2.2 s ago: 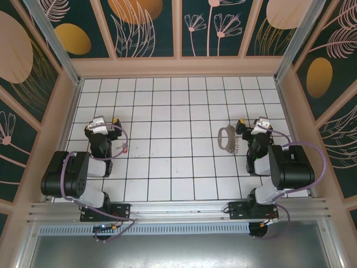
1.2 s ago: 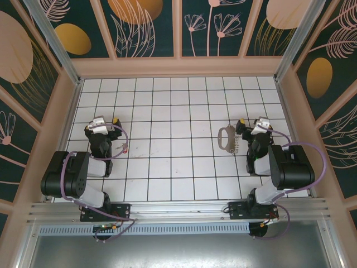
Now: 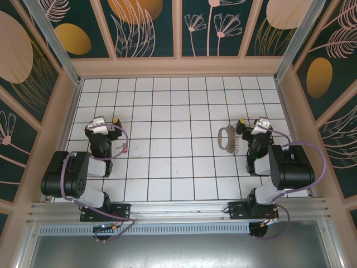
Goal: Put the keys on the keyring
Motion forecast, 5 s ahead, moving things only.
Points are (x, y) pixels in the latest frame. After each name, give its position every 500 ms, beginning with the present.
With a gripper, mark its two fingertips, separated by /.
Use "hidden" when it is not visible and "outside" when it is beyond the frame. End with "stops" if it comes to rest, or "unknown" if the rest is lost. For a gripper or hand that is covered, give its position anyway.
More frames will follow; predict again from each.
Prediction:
metal keyring plate with rings: (228, 139) (228, 139) (228, 139) (228, 139) (228, 139) (228, 139) (228, 139) (225, 139) (210, 141) (192, 144) (191, 145)
robot's left gripper: (94, 123)/(114, 119) (94, 123)/(114, 119) (97, 103)/(117, 99) (130, 100)/(148, 100) (165, 118)/(183, 121) (195, 133)/(210, 139) (188, 134)/(204, 140) (179, 131)/(195, 136) (164, 130)/(180, 132) (152, 128)/(167, 129) (137, 132)/(151, 130)
robot's right gripper: (244, 119)/(263, 123) (244, 119)/(264, 123) (245, 119)/(264, 124) (241, 107)/(260, 111) (234, 119)/(252, 124) (236, 126)/(251, 132) (231, 131)/(239, 135) (227, 135)/(234, 138) (212, 135)/(217, 136) (192, 136)/(198, 136) (193, 122)/(200, 121)

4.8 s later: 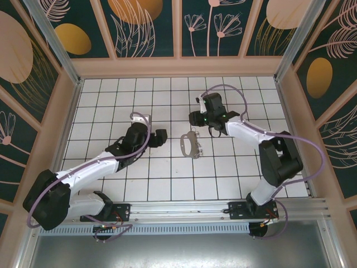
key with red tag: hidden (123, 147) (124, 149) (146, 154) (159, 157) (164, 157) stops
robot's left gripper: (149, 131)/(164, 131) (118, 138)/(131, 132) (123, 144)/(132, 140) (142, 144)/(151, 140) (161, 137)/(170, 134) (156, 138)/(166, 136) (156, 138)/(169, 137) (155, 137)/(168, 136) (155, 138)/(167, 138) (159, 138)/(170, 137) (162, 127)/(169, 128)
robot's right gripper: (192, 118)/(199, 117) (191, 124)/(199, 121) (196, 123)/(205, 121) (203, 120)/(212, 118) (204, 125)/(212, 123) (195, 126)/(200, 125) (192, 129)/(196, 127) (188, 130)/(193, 128) (185, 133)/(185, 133) (186, 136)/(186, 136) (188, 132)/(188, 132)

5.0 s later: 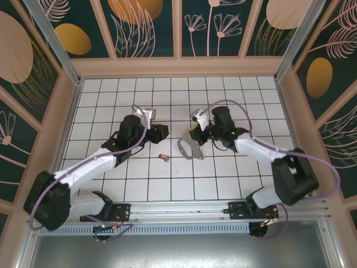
metal keyring plate with rings: (190, 146) (184, 148) (180, 152) (181, 157) (182, 162) (181, 161) (179, 159) (177, 158) (179, 160) (182, 159) (182, 158)
robot's left gripper: (162, 126)/(169, 127) (167, 132)/(172, 141) (171, 137)/(174, 147) (176, 143)/(178, 151) (177, 145)/(178, 150) (177, 146)/(178, 149) (176, 146)/(177, 148) (178, 147)/(178, 147) (178, 149)/(178, 149) stops
robot's right gripper: (188, 132)/(188, 132) (186, 138)/(186, 138) (183, 144)/(183, 144) (182, 148)/(182, 148) (180, 150)/(180, 150) (178, 148)/(178, 148) (178, 147)/(178, 147) (179, 147)/(180, 141) (187, 152)/(188, 147) (184, 153)/(185, 148) (183, 152)/(183, 148)

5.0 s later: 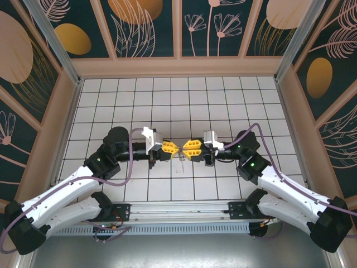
metal keyring plate with rings: (182, 158) (181, 159) (180, 157) (176, 151) (174, 152) (176, 157) (176, 158) (174, 157) (178, 157) stops
robot's left gripper: (178, 150)/(178, 150) (179, 150)/(179, 150) (179, 148)/(179, 148) (170, 136)/(174, 144) (169, 137)/(172, 143) (173, 144)/(173, 145) (174, 146)/(174, 147) (174, 147)/(174, 147) (175, 148)/(175, 148) (176, 144)/(176, 144) (176, 143)/(176, 143)
robot's right gripper: (183, 152)/(183, 148) (181, 151)/(182, 148) (181, 147)/(181, 147) (176, 133)/(176, 133) (175, 144)/(175, 144) (175, 146)/(175, 146) (176, 147)/(176, 147) (176, 148)/(176, 148) (178, 148)/(180, 140) (186, 145)/(188, 137) (185, 146)/(187, 138)

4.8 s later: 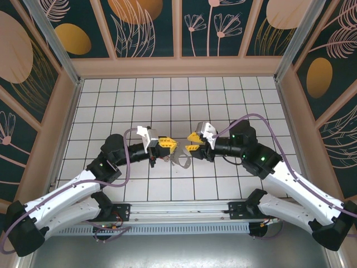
metal keyring plate with rings: (181, 157) (180, 158) (179, 160) (178, 159) (177, 155) (178, 157) (177, 157) (176, 153) (175, 149) (169, 145) (155, 139)
robot's left gripper: (176, 143)/(176, 143) (177, 144)/(177, 144) (177, 145)/(177, 145) (177, 143)/(178, 146) (173, 142)/(175, 148) (174, 145)/(175, 150) (176, 149)/(176, 149) (173, 146)/(173, 146) (174, 143)/(174, 143) (162, 128)/(162, 128) (142, 120)/(142, 120)
robot's right gripper: (186, 147)/(188, 139) (182, 148)/(184, 141) (180, 147)/(180, 143) (179, 145)/(179, 145) (177, 146)/(177, 146) (177, 150)/(177, 150) (178, 151)/(178, 151) (183, 151)/(185, 141) (182, 148)/(184, 139) (184, 141)/(193, 131) (176, 151)/(181, 146)

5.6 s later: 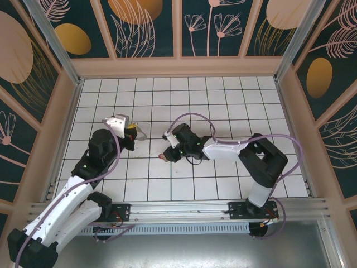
metal keyring plate with rings: (139, 133) (137, 135) (140, 137) (144, 139) (146, 140) (145, 140) (145, 139) stops
robot's right gripper: (166, 155)/(168, 153) (165, 156)/(166, 155) (165, 158)/(168, 156) (166, 159)/(170, 155) (168, 159)/(171, 157) (169, 158)/(172, 156) (169, 159)/(172, 155) (168, 161)/(170, 158) stops

